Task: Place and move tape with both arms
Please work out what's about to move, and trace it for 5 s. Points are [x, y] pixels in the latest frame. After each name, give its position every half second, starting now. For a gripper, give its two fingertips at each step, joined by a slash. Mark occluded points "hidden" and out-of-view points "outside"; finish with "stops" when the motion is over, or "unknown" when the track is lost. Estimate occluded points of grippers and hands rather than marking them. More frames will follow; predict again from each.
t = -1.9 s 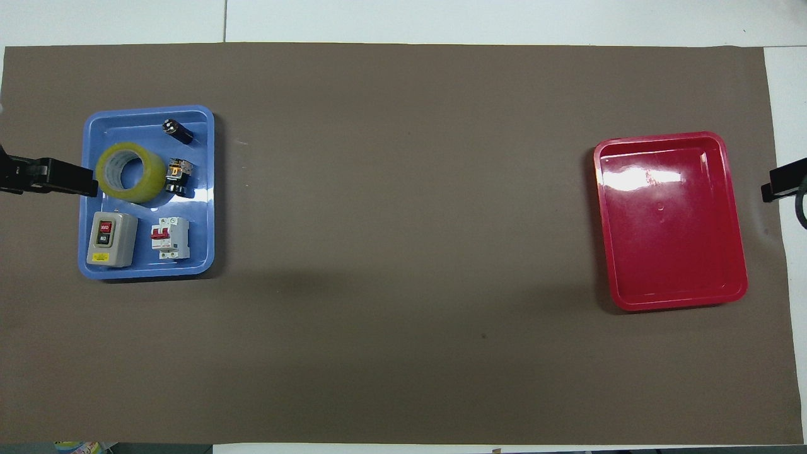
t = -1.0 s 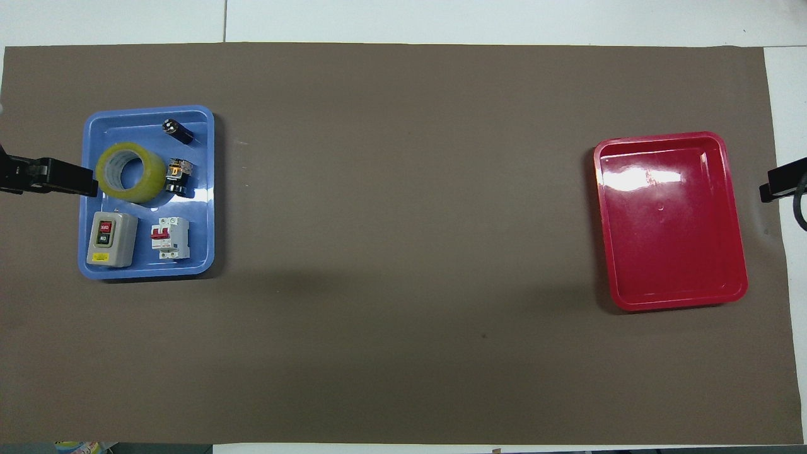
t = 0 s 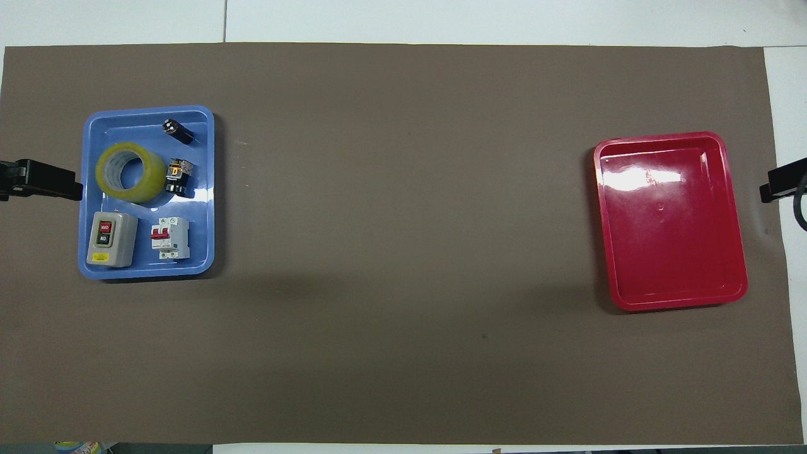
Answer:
yellow tape roll: [131, 173] [131, 173] [131, 173] [131, 173] [131, 173] [131, 173] [131, 173] [131, 173] [110, 174] [173, 177] [307, 196]
robot's left gripper: [73, 190]/[3, 192] [61, 194]/outside [62, 195]/outside [65, 184]/outside [73, 162]/[13, 164] [106, 153]/[56, 156] [125, 167]/[80, 171] [122, 180]/[98, 182] [101, 177]/[91, 178] [120, 176]/[108, 178] [301, 199]/[290, 201]

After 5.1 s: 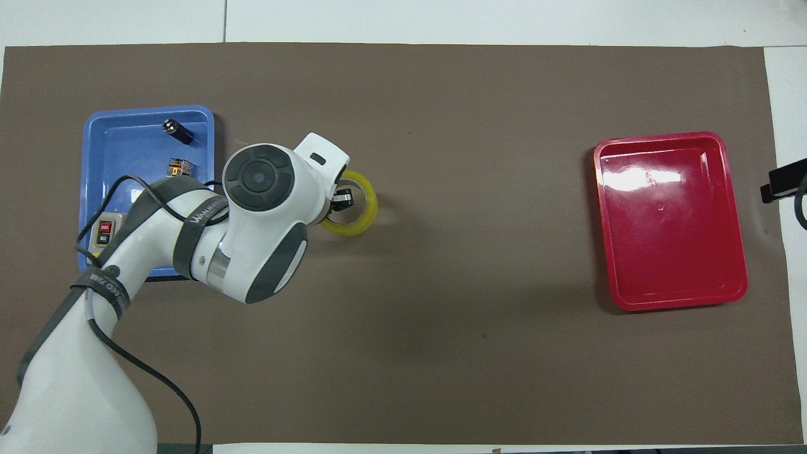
yellow tape roll: [345, 203] [401, 220] [414, 222] [411, 219] [411, 219] [411, 219] [411, 219] [410, 219] [444, 203] [553, 191] [666, 205]
robot's left gripper: [327, 206]/[316, 208] [389, 222]/[379, 224] [402, 216]/[373, 222] [306, 191]/[253, 197] [172, 178]/[111, 188] [72, 190]/[3, 197] [77, 198]/[9, 204] stops
robot's right gripper: outside/[771, 194] outside/[771, 194] outside/[766, 200] [724, 175]/[656, 179] [527, 171]/[476, 177] [475, 198]/[430, 203] [466, 212]/[421, 216] [452, 213]/[428, 216] [446, 215]/[436, 215] [607, 175]/[596, 176] [710, 199]/[700, 200]

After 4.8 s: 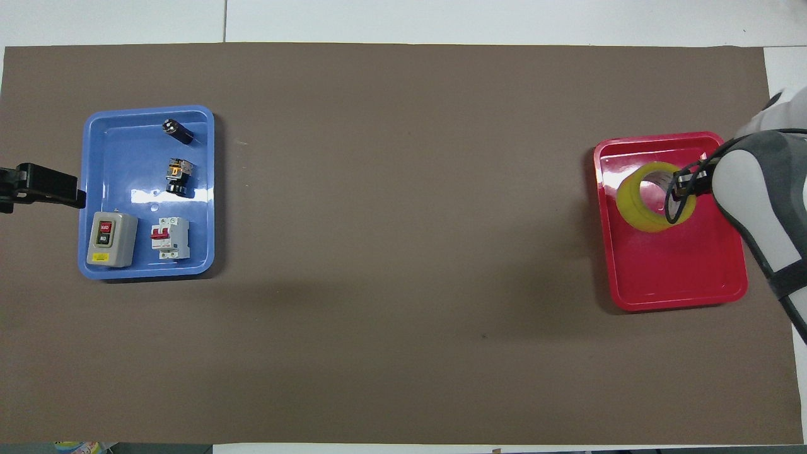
yellow tape roll: [656, 197] [680, 219] [666, 227] [665, 232] stops
robot's right gripper: [692, 193]/[681, 194] [712, 213]/[701, 214] [697, 219]/[687, 221] [695, 223]/[685, 225] [708, 220]/[685, 225] [801, 188]/[742, 197] outside/[773, 219] outside/[781, 220] outside/[771, 210] outside/[771, 208] outside/[777, 208]

